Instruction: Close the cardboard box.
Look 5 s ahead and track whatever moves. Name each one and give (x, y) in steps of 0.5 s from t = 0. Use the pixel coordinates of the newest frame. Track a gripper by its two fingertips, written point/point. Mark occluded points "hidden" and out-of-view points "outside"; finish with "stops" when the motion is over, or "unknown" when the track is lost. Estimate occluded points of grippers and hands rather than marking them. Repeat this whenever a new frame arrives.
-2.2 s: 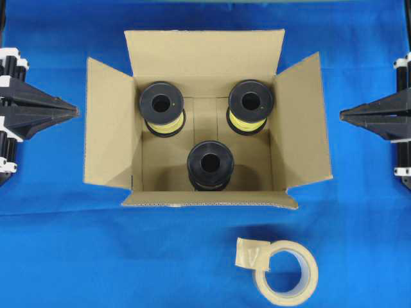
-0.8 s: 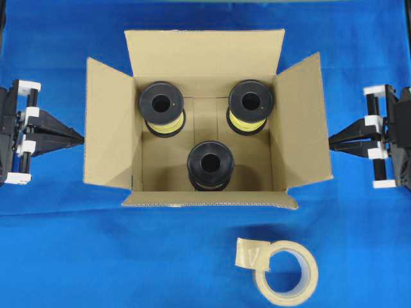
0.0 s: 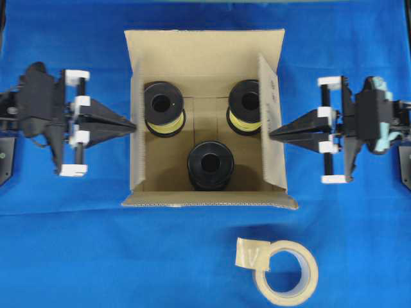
cardboard box: (207, 120) (207, 119) (207, 119) (207, 115) (207, 114) (207, 113) (207, 112) (207, 112) (207, 111) stops
robot's left gripper: (134, 127)/(134, 130) (170, 135)/(170, 138) (183, 130)/(183, 133) (226, 80)/(227, 83) (233, 77)/(233, 79) stops
robot's right gripper: (273, 138)/(273, 133) (245, 137)/(245, 132) (242, 136)/(243, 131) (241, 135)/(241, 130) (241, 136)/(241, 131) (240, 137)/(241, 132) (269, 170)/(268, 163) (292, 250)/(289, 244) (283, 236)/(281, 230) (273, 163)/(272, 157) (263, 156)/(263, 151)

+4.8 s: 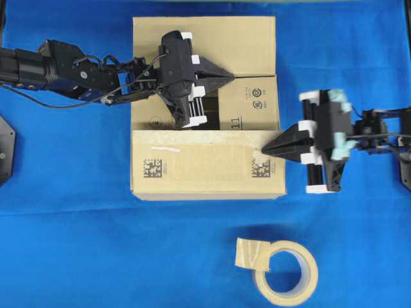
cardboard box: (206, 109) (206, 109) (206, 108) (206, 108) (206, 109) (206, 111) (207, 126) (207, 137) stops
robot's left gripper: (232, 78)/(232, 81) (232, 75)/(232, 78) (227, 37)/(227, 40) outside outside (197, 7)/(198, 10) (190, 41)/(190, 44) (171, 99)/(172, 102) (164, 118)/(165, 120) (165, 119)/(165, 121) (168, 118)/(168, 121)
robot's right gripper: (265, 154)/(265, 149) (261, 156)/(261, 151) (260, 156)/(260, 151) (258, 155)/(258, 150) (258, 155)/(258, 150) (258, 155)/(258, 150) (256, 153)/(256, 148) (256, 150)/(256, 145) (256, 143)/(256, 138) (258, 126)/(259, 121) (262, 127)/(262, 123)

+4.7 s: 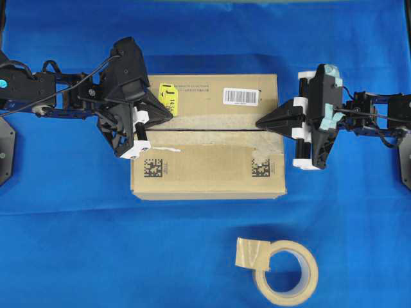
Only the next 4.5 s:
robot's left gripper: (165, 119)/(166, 122) (169, 119)/(169, 122) (157, 121)/(158, 124) (150, 129)/(150, 132) (152, 133)/(152, 135) stops
robot's right gripper: (260, 127)/(261, 122) (263, 127)/(263, 123) (263, 127)/(264, 122) (263, 127)/(263, 122) (263, 127)/(263, 122) (262, 127)/(263, 122) (261, 127)/(262, 123) (265, 133)/(266, 128) stops

